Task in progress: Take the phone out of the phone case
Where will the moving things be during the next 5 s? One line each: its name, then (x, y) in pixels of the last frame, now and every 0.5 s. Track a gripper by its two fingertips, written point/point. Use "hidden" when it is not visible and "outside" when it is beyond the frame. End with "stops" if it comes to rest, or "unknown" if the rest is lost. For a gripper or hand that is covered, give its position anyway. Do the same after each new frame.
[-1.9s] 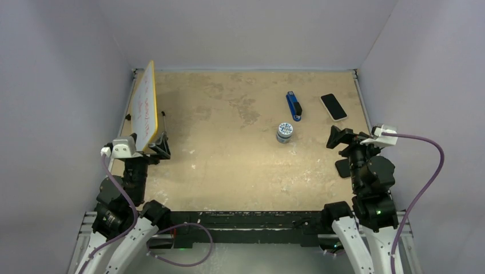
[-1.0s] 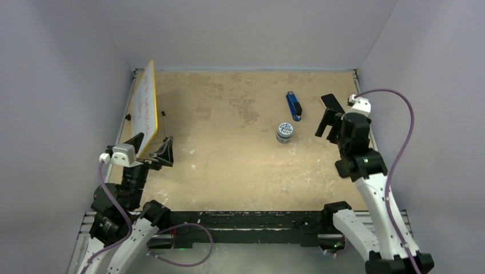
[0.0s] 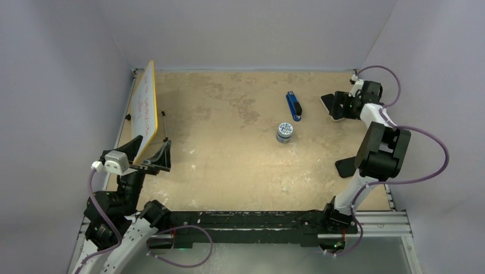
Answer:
black-screened phone: (333, 107) (333, 107) (333, 107) (331, 107) (323, 107) (323, 109) (316, 133) (305, 146) (287, 151) (265, 156) (249, 157)
cream phone case: (333, 107) (333, 107) (333, 107) (331, 107) (323, 107) (323, 109) (316, 133) (305, 146) (287, 151) (265, 156) (249, 157)
robot's left gripper: (142, 134)/(169, 139) (144, 134)/(171, 138) (147, 133)/(174, 138) (146, 133)/(173, 138) (145, 134)/(172, 139) (146, 134)/(173, 139) (170, 130)/(193, 139) (206, 138)/(223, 146) (227, 145)/(242, 151) (236, 142)/(250, 144) (238, 149)/(249, 150)
robot's right gripper: (330, 113)/(349, 116) (329, 107)/(347, 107) (327, 109)/(344, 108) (321, 111)/(338, 108) (315, 112)/(329, 109) (315, 112)/(330, 112) (309, 132)/(323, 139) (298, 146)/(310, 153) (280, 151)/(291, 153) (258, 163)/(269, 160) (242, 164)/(253, 156)

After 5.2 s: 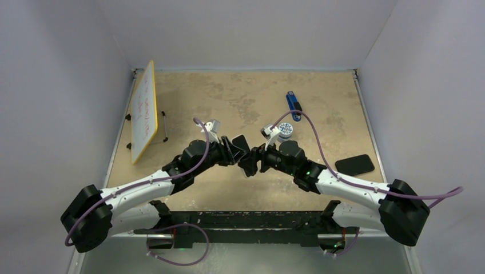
black-screened phone: (244, 156) (233, 154) (227, 149) (229, 143) (230, 140) (229, 140) (228, 140) (228, 140) (227, 140) (228, 139) (232, 140)
cream phone case: (244, 156) (233, 154) (227, 149) (229, 143) (230, 140) (229, 140) (228, 140) (228, 140) (227, 140) (228, 139) (232, 140)
robot's left gripper: (239, 151)/(245, 151) (230, 149)/(232, 149) (224, 146)/(225, 146) (225, 138)/(226, 138) (226, 138)/(226, 138) (224, 137)/(224, 137) (224, 137)/(224, 137) (223, 137)/(223, 137) (223, 138)/(224, 137) (224, 136)/(224, 135) (228, 136)/(229, 136)
robot's right gripper: (239, 163)/(251, 155) (239, 156)/(249, 148) (248, 164)/(260, 153) (239, 164)/(246, 151) (233, 163)/(237, 152) (233, 164)/(235, 156) (233, 164)/(235, 157) (234, 163)/(236, 156) (234, 164)/(235, 159) (234, 164)/(235, 158) (236, 163)/(236, 162)

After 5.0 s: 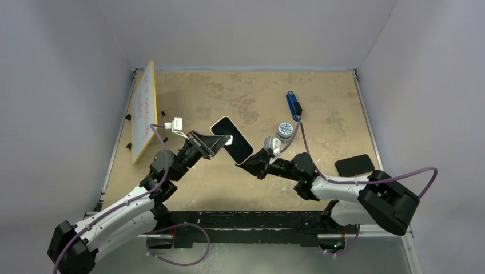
black-screened phone: (232, 140) (232, 145) (236, 155) (237, 158) (237, 158) (236, 157) (235, 155) (233, 155) (233, 157) stops
cream phone case: (232, 140) (232, 145) (236, 155) (237, 158) (237, 158) (236, 157) (235, 155) (233, 155) (233, 157) stops
robot's left gripper: (228, 136)/(229, 136) (230, 139)/(231, 140) (235, 149)/(236, 151) (238, 154)/(239, 155) (237, 152)/(238, 154) (237, 151)/(237, 152) (235, 149)/(235, 150) (233, 149)/(233, 151) (233, 152)/(233, 153) (235, 153)/(235, 155) (238, 153)/(238, 155)
robot's right gripper: (235, 163)/(236, 162) (240, 174)/(243, 160) (242, 177)/(245, 160) (240, 183)/(240, 170) (239, 181)/(238, 174) stops

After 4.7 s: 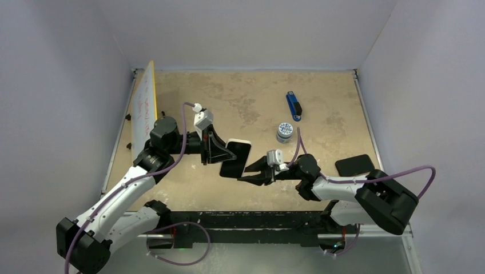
black-screened phone: (236, 159) (237, 158) (237, 157) (238, 156) (239, 157) (238, 153) (230, 145) (226, 141) (223, 135) stops
cream phone case: (236, 159) (237, 158) (237, 157) (238, 156) (239, 157) (238, 153) (230, 145) (226, 141) (223, 135) stops
robot's left gripper: (236, 153)/(236, 155) (239, 153)/(239, 154) (239, 153)/(239, 154) (239, 150)/(239, 152) (242, 153)/(243, 154) (239, 148)/(240, 149) (229, 141)/(230, 142) (221, 135)/(221, 135) (218, 129)/(218, 129) stops
robot's right gripper: (237, 178)/(237, 173) (238, 179)/(238, 173) (238, 177)/(238, 171) (241, 173)/(241, 169) (242, 174)/(242, 171) (242, 166)/(242, 165) (242, 159)/(243, 157) (245, 150)/(250, 143) (237, 157)/(242, 150) (229, 161)/(234, 153) (227, 161)/(231, 153)

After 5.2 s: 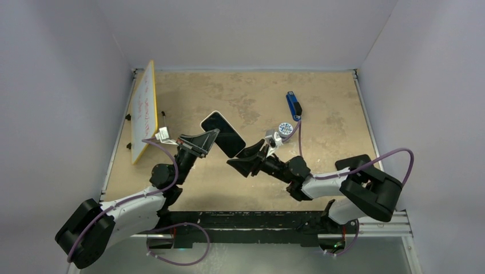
black-screened phone: (224, 134) (224, 134) (230, 141) (230, 144) (232, 147) (232, 148) (232, 150) (234, 151) (237, 152) stops
cream phone case: (224, 134) (224, 134) (230, 141) (230, 144) (232, 147) (232, 148) (232, 150) (234, 151) (237, 152) stops
robot's left gripper: (218, 129)/(218, 129) (218, 129)/(218, 129) (226, 135)/(226, 135) (226, 137)/(227, 138) (228, 140)/(228, 140) (229, 140)/(229, 141) (229, 142)/(230, 143) (233, 144)/(233, 145) (235, 146)/(235, 147) stops
robot's right gripper: (227, 160)/(230, 152) (228, 158)/(230, 154) (232, 156)/(233, 154) (234, 168)/(237, 160) (236, 171)/(239, 162) (238, 169)/(240, 163) (238, 171)/(241, 163) (241, 171)/(243, 165) (243, 174)/(244, 167) stops

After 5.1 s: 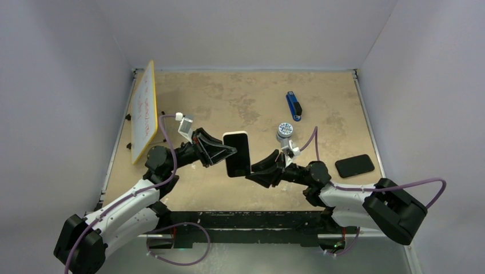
black-screened phone: (237, 154) (236, 156) (241, 157) (247, 158) (254, 159) stops
cream phone case: (237, 154) (236, 156) (241, 157) (247, 158) (254, 159) stops
robot's left gripper: (236, 148)/(236, 149) (236, 150)/(236, 152) (241, 150)/(241, 152) (246, 150)/(247, 151) (238, 149)/(246, 151) (237, 149)/(250, 155) (244, 158)/(258, 170) (245, 162)/(256, 173) (242, 160)/(252, 170) (244, 159)/(251, 167) (246, 163)/(247, 164)
robot's right gripper: (246, 174)/(246, 167) (246, 172)/(246, 166) (242, 168)/(242, 162) (245, 168)/(245, 167) (253, 170)/(254, 169) (253, 167)/(254, 167) stops

